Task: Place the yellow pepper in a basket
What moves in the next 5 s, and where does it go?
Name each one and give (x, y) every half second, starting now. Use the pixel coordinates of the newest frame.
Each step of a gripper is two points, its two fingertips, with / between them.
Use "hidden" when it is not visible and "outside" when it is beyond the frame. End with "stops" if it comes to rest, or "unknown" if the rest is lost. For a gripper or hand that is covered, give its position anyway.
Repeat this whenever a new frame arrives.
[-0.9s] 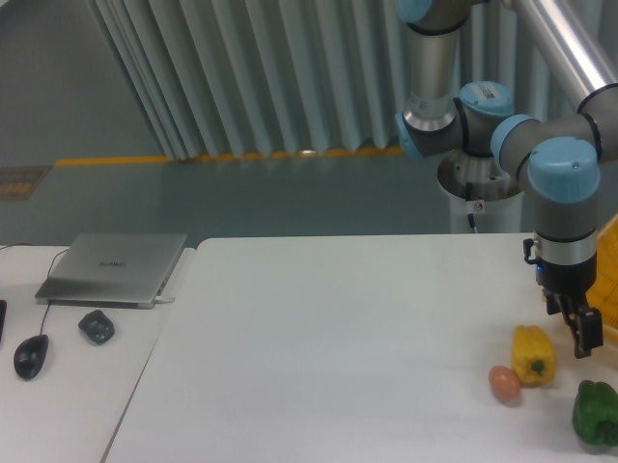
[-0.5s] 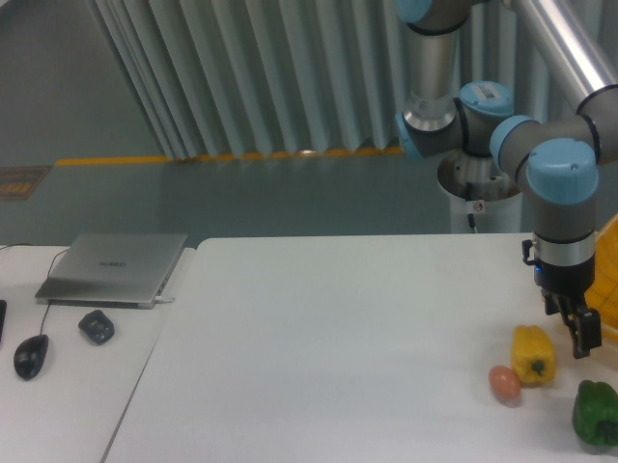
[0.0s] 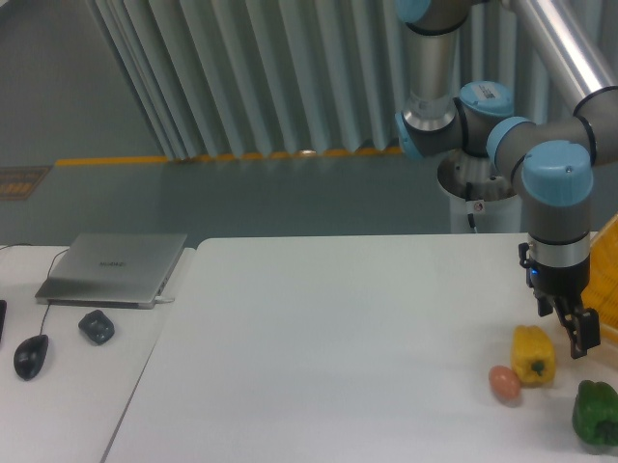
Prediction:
yellow bell pepper: (533, 355) (533, 355) (533, 355) (533, 355) (533, 355) (533, 355) (533, 355) (533, 355) (532, 354) (532, 353) (548, 328)
gripper: (577, 354)/(545, 315) (592, 352)/(546, 322) (590, 346)/(531, 329) (579, 339)/(519, 330) (568, 343)/(510, 337) (564, 343)/(507, 336) (569, 351)/(512, 343) (567, 354)/(511, 346) (556, 357)/(517, 350) (543, 354)/(521, 350) (559, 326)/(536, 319)

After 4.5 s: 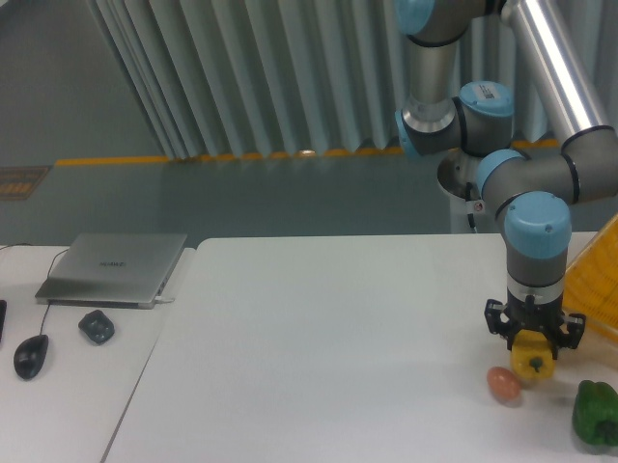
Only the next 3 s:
yellow bell pepper: (532, 353) (548, 328) (564, 303) (589, 287) (616, 282) (605, 292) (605, 292)
gripper: (543, 354)/(521, 350) (559, 326)/(536, 319) (582, 304)/(563, 291) (603, 294)/(588, 276) outside/(616, 261) outside/(612, 265) outside/(611, 272)

